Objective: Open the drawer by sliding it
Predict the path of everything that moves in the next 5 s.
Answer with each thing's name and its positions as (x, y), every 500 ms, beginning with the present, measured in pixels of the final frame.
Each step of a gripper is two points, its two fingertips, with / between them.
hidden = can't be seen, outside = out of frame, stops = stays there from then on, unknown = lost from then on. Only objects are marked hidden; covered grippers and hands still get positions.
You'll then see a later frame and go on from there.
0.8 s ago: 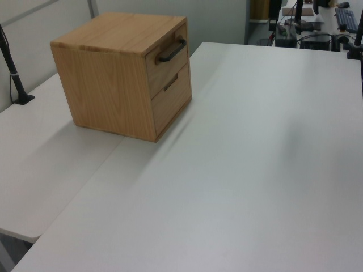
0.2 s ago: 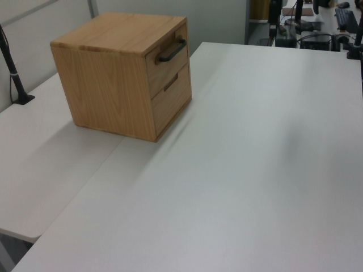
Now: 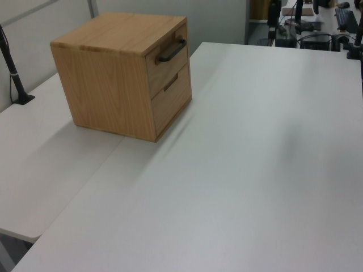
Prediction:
wooden drawer with black handle: (138, 56) (138, 56) (138, 56) (138, 56) (138, 56) (138, 56) (138, 56) (138, 56) (144, 56) (166, 59) (188, 62)
gripper: (275, 30)/(272, 39) (276, 29)/(271, 38) (260, 27)/(242, 29) (230, 42)/(207, 33) (199, 47)/(183, 35) (189, 54)/(178, 45) (184, 55)/(173, 46) (179, 55)/(174, 50) (182, 54)/(179, 50) (207, 56)/(203, 53) (231, 59)/(227, 56)

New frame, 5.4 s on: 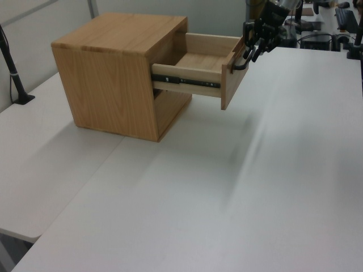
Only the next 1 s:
gripper: (251, 62)/(245, 59) (271, 58)/(249, 54) (289, 35)/(281, 44)

